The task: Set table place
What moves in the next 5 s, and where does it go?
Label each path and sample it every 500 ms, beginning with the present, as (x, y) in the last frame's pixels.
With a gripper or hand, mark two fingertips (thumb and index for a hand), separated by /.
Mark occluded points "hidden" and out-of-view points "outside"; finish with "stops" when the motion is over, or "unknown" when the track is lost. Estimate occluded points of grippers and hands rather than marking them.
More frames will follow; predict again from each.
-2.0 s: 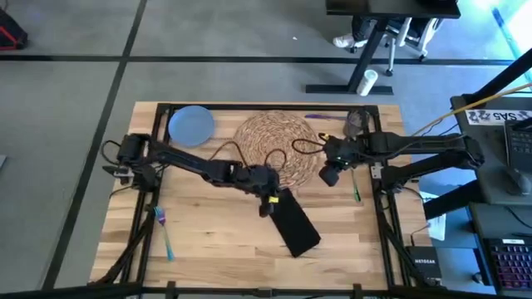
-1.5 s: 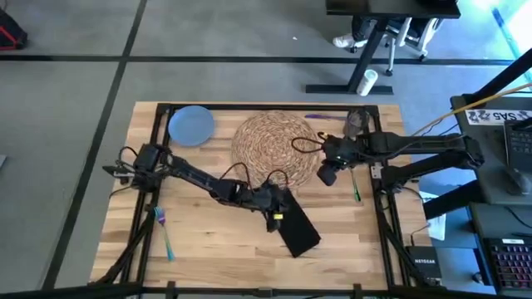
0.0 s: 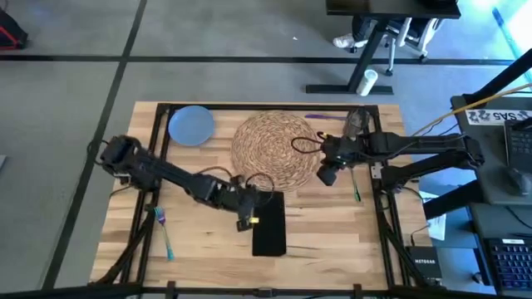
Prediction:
black folded napkin: (269, 223) (269, 223) (269, 223) (269, 223) (267, 224) (258, 225) (249, 226) (236, 224) (224, 220) (219, 218) (219, 216)
left gripper: (255, 207)/(250, 209) (266, 203)/(257, 207) (270, 211)/(261, 214) (268, 215)/(260, 220) (267, 213)/(261, 217) (258, 213)/(251, 218) (249, 214)/(242, 219) (234, 211)/(227, 216) (220, 208)/(213, 213) (212, 204)/(206, 209) (212, 198)/(205, 203)
right gripper: (335, 150)/(336, 164) (334, 149)/(335, 163) (331, 151)/(332, 165) (326, 165)/(329, 178) (331, 176)/(337, 188) stops

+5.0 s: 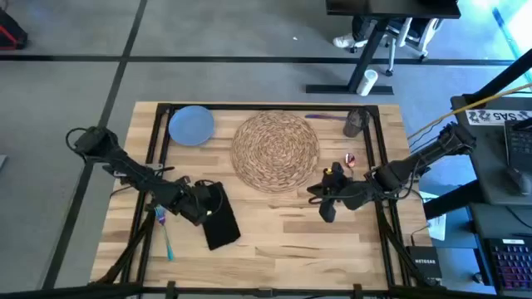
left gripper: (212, 198)/(205, 203) (218, 194)/(211, 198) (221, 191)/(214, 195) (219, 194)/(212, 198) (219, 199)/(212, 204) (221, 204)/(215, 209) (223, 208)/(217, 213) (224, 212)/(218, 217) (225, 216)/(219, 221) (224, 218)/(217, 223) (218, 216)/(212, 221)

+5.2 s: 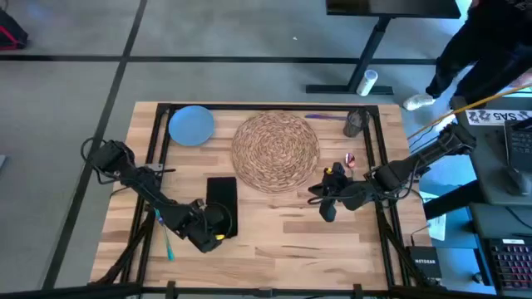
black folded napkin: (222, 208) (221, 208) (220, 208) (219, 210) (216, 215) (213, 220) (213, 224) (214, 225) (213, 225) (213, 228) (214, 230)
round woven placemat: (275, 151) (275, 151) (275, 151) (276, 157) (277, 165) (277, 174) (286, 186) (288, 191) stops
left gripper: (216, 216)/(209, 221) (216, 215)/(209, 220) (217, 213)/(210, 218) (218, 211)/(212, 216) (219, 209)/(212, 214) (219, 207)/(213, 212) (218, 207)/(211, 212) (214, 203)/(208, 208) (213, 199)/(206, 204) (214, 202)/(207, 207) (219, 207)/(212, 212)
right gripper: (331, 176)/(337, 188) (324, 171)/(330, 182) (310, 158)/(314, 166) (300, 157)/(304, 163) (298, 166)/(302, 172) (296, 175)/(300, 180) (304, 186)/(308, 191) (307, 191)/(311, 196) stops
hand on the left: outside (387, 78)/(387, 86) (343, 82)/(345, 90) outside outside outside outside outside outside outside outside

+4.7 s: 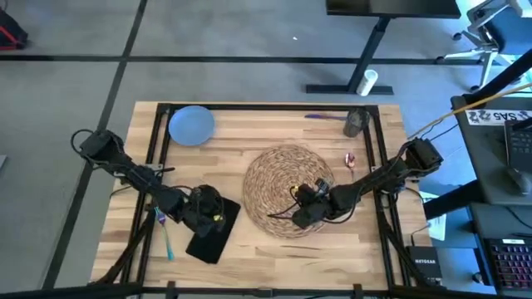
black folded napkin: (214, 230) (214, 230) (217, 224) (219, 213) (219, 200) (222, 195) stops
round woven placemat: (288, 191) (288, 191) (288, 191) (289, 191) (289, 192) (289, 192) (289, 192) (286, 194) (283, 196) (282, 199) (281, 201)
left gripper: (214, 203)/(208, 208) (222, 210)/(215, 215) (226, 206)/(219, 211) (225, 195)/(219, 200) (225, 183)/(218, 188) (226, 178)/(219, 183) (225, 178)/(218, 183) (223, 184)/(216, 189) (221, 189)/(214, 194) (219, 191)/(212, 196) (216, 197)/(209, 202)
right gripper: (306, 192)/(310, 197) (306, 192)/(310, 197) (306, 192)/(310, 197) (306, 193)/(310, 198) (307, 193)/(311, 198) (306, 193)/(310, 198) (303, 191)/(307, 196) (298, 189)/(302, 194) (294, 189)/(298, 194) stops

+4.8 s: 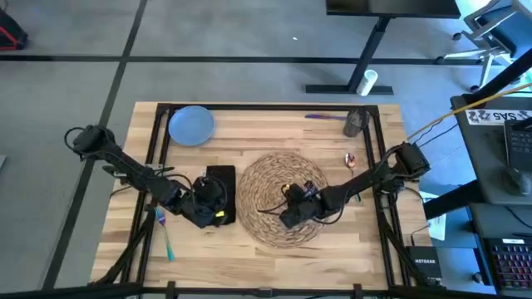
iridescent fork: (165, 233) (165, 233) (165, 233) (165, 233) (165, 233) (165, 233) (165, 233) (165, 233) (168, 233) (170, 233) (176, 233)
left gripper: (216, 194)/(209, 199) (216, 202)/(209, 207) (217, 209)/(210, 214) (222, 210)/(215, 215) (225, 211)/(215, 218) (209, 209)/(192, 222) (192, 213)/(170, 229) (179, 218)/(158, 233) (178, 218)/(161, 229) (177, 218)/(164, 226) (181, 218)/(173, 223)
right gripper: (293, 192)/(298, 197) (289, 193)/(293, 198) (285, 194)/(289, 199) (285, 194)/(289, 199) (287, 191)/(291, 197) (290, 182)/(294, 188) stops

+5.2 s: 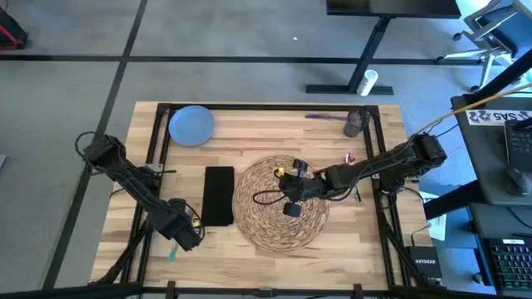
iridescent fork: (180, 233) (182, 234) (182, 234) (183, 234) (185, 238) (189, 242) (198, 226) (208, 210) (218, 194) stops
left gripper: (186, 218)/(181, 222) (191, 218)/(185, 223) (190, 218)/(185, 223) (191, 221)/(186, 224) (191, 223)/(186, 226) (194, 223)/(189, 226) (203, 208)/(198, 210) (212, 194)/(207, 195) (221, 179)/(216, 179) stops

